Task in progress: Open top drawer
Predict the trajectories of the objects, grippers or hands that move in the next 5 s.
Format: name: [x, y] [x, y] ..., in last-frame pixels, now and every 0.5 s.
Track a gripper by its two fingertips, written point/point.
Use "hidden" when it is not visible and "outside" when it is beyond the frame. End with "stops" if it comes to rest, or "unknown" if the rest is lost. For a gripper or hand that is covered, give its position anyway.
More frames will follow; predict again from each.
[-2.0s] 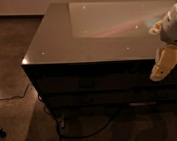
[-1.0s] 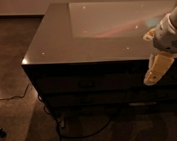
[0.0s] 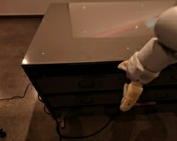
gray drawer with metal handle: [84, 75] [84, 75] [84, 75] [84, 75] [84, 75] [84, 75] [84, 75] [84, 75] [84, 75] [84, 75] [85, 79]
robot gripper with yellow fingers: [123, 109]/[119, 67] [113, 115]/[109, 75] [111, 113]/[108, 74] [99, 108]/[98, 73] [94, 106]/[95, 73] [96, 103]/[98, 72] [97, 99]/[101, 69] [95, 100]/[99, 72] [94, 101]/[98, 75] [94, 99]/[98, 76] [96, 98]/[99, 81]

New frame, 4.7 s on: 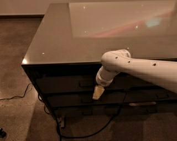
gray drawer with metal handle: [84, 75] [85, 81] [86, 86] [86, 86] [86, 85] [85, 83] [85, 83] [85, 83] [86, 85] [86, 89] [87, 94]
green snack bag: hidden hidden [86, 72] [86, 72] [86, 71] [86, 70] [86, 70] [86, 70] [86, 72] [86, 75] [86, 81]
robot gripper with yellow fingers: [95, 98]/[98, 77] [97, 98]/[99, 83] [99, 99]/[100, 89] [99, 98]/[100, 90] [98, 96]/[100, 89] [98, 98]/[99, 86] [98, 109]/[99, 80] [99, 110]/[99, 82] [100, 108]/[100, 86] [102, 106]/[102, 93] [105, 108]/[104, 95]

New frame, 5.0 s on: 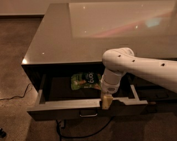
gray drawer with metal handle: [87, 94] [86, 91] [86, 93] [87, 96] [87, 96] [87, 96] [87, 96] [87, 96] [87, 98] [88, 105] [88, 108]
green snack bag: [86, 81] [86, 78] [86, 79] [87, 82] [87, 82] [87, 82] [87, 82] [87, 83] [87, 84] [87, 91] [88, 94]
robot gripper with yellow fingers: [105, 108]/[104, 95] [104, 104]/[104, 96] [105, 107]/[104, 89] [106, 113]/[104, 82] [108, 116]/[105, 84] [113, 124]/[111, 88] [114, 131]/[112, 93] [114, 134]/[112, 100] [113, 130]/[113, 109] [115, 128]/[114, 118] [117, 132]/[115, 117]

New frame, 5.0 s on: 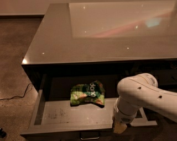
robot gripper with yellow fingers: [117, 132]/[115, 117] [119, 135]/[116, 114] [120, 139]/[117, 111] [123, 140]/[119, 107] [123, 140]/[119, 102] [120, 137]/[118, 103] [118, 131]/[117, 105] [115, 121]/[116, 109] [114, 114]/[115, 110] [114, 113]/[115, 111] [116, 118]/[116, 115]

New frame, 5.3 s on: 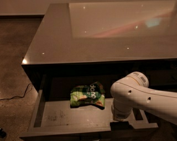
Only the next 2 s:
gray drawer with metal handle: [88, 109] [88, 110] [88, 110] [88, 112] [89, 114]
green snack bag: [88, 95] [88, 96] [88, 96] [88, 98] [88, 99]
robot gripper with yellow fingers: [117, 120]/[117, 118] [117, 122]/[117, 118] [117, 123]/[117, 118] [117, 125]/[117, 115] [117, 128]/[116, 113]

